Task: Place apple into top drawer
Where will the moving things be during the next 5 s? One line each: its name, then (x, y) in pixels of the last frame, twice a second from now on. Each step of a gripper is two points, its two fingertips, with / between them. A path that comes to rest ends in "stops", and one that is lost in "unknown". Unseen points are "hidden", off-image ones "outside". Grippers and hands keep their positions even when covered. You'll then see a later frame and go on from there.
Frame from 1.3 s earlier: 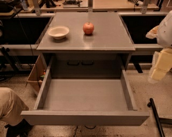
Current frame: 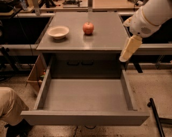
red apple: (88, 28) (88, 28) (88, 28) (88, 28) (88, 28) (88, 28) (88, 28) (88, 28) (88, 28) (88, 29) (88, 33)
robot gripper with yellow fingers: (122, 59)/(124, 24) (113, 54)/(117, 23) (103, 49)/(111, 21) (95, 44)/(105, 21) (90, 40)/(102, 22) (85, 37)/(99, 23) (83, 34)/(96, 23) (82, 31)/(91, 24) (82, 29)/(86, 25) (82, 30)/(86, 26) (82, 35)/(87, 29)

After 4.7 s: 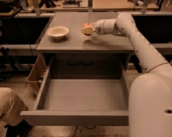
red apple: (88, 29) (89, 37) (91, 49) (92, 61) (92, 68) (91, 76) (92, 82) (93, 84) (93, 86) (96, 89) (97, 89)
robot gripper with yellow fingers: (82, 31)/(86, 26) (83, 39)/(87, 32) (85, 52)/(89, 44) (86, 64)/(90, 55) (86, 72)/(90, 63) (87, 81)/(90, 70) (88, 87)/(91, 76) (89, 90)/(91, 79) (89, 92)/(91, 80) (94, 98)/(96, 80) (100, 98)/(102, 73)

